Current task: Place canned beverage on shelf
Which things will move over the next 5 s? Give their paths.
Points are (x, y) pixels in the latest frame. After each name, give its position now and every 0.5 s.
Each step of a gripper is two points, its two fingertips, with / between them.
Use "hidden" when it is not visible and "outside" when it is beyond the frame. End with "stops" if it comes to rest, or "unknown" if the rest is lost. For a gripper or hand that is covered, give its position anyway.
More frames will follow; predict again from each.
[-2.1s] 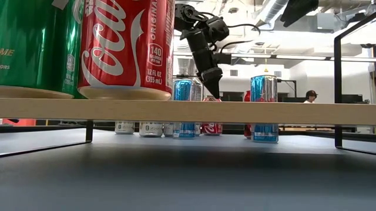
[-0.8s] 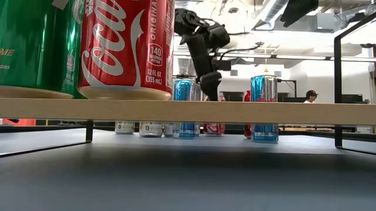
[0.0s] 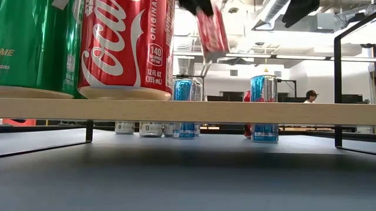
red Coca-Cola can: (212, 32) (193, 15) (180, 29) (170, 40) (163, 49) (160, 51) (157, 53) (153, 53) stops
right gripper: (287, 28)/(283, 21) (287, 28)/(283, 21) (287, 28)/(283, 21) (286, 28)/(283, 21) (286, 28)/(283, 22) (286, 28)/(283, 22) (286, 28)/(283, 22) (286, 28)/(283, 22) (285, 27)/(282, 21) (264, 11)/(262, 5) (205, 13)/(203, 6)

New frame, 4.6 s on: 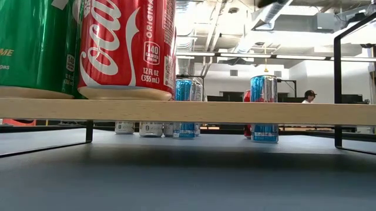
red Coca-Cola can: (151, 53) (151, 53) hidden (156, 54) (161, 54) (164, 52) (164, 50) (157, 50) (157, 50) hidden hidden
right gripper: (259, 7)/(257, 1) (192, 15)/(189, 7) (154, 21)/(151, 13) (153, 23)/(151, 15) (157, 21)/(155, 16) (161, 13)/(160, 18) (162, 8)/(161, 15) (163, 7)/(167, 32) (193, 7)/(196, 29) (189, 22)/(192, 42) (218, 12)/(222, 19)

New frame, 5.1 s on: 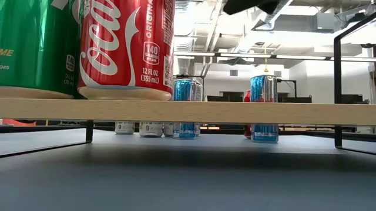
red Coca-Cola can: (127, 33) (127, 33) (120, 34) (115, 36) stops
right gripper: (224, 10)/(228, 14) (195, 18)/(200, 23) (178, 21)/(184, 26) (182, 22)/(186, 27) (207, 6)/(210, 15) (196, 11)/(197, 32) (177, 15)/(179, 37) (168, 12)/(173, 35) (165, 10)/(170, 33) (165, 8)/(169, 32) (199, 20)/(199, 36)

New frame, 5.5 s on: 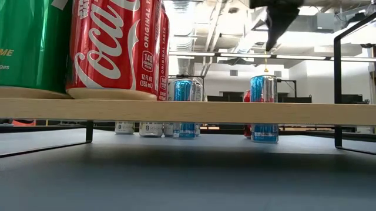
red Coca-Cola can: (257, 114) (257, 114) (257, 114) (257, 114) (250, 91) (240, 51) (228, 31) (216, 27) (210, 24) (212, 23) (214, 21)
right gripper: (268, 51)/(266, 47) (260, 67)/(269, 62) (257, 86)/(270, 86) (254, 101)/(264, 101) (252, 80)/(259, 78) (245, 42)/(249, 39) (234, 19)/(240, 19) (222, 15)/(228, 15) (218, 9)/(224, 12) (220, 7)/(226, 11) (222, 6)/(228, 9)

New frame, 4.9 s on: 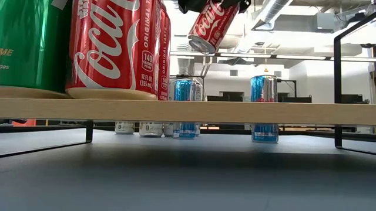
red Coca-Cola can: (214, 23) (216, 14) (217, 9) hidden hidden hidden hidden hidden (207, 0) (203, 0) (200, 0)
right gripper: (222, 6)/(227, 10) (224, 2)/(230, 4) (226, 0)/(231, 0) outside outside outside outside outside outside outside outside

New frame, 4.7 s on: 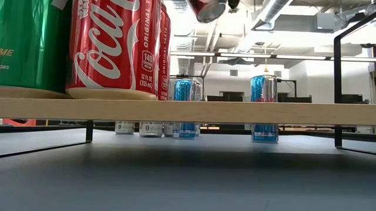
red Coca-Cola can: (201, 0) (200, 0) (199, 0) (198, 0) (198, 0) (200, 0) (189, 4) (172, 9) (165, 23) (162, 40) (162, 49)
left gripper: outside outside outside outside outside outside outside outside outside (156, 6)/(168, 16) (156, 15)/(169, 24)
right gripper: outside outside outside outside outside outside (230, 2)/(229, 24) (241, 1)/(239, 16) (248, 0)/(246, 11) stops

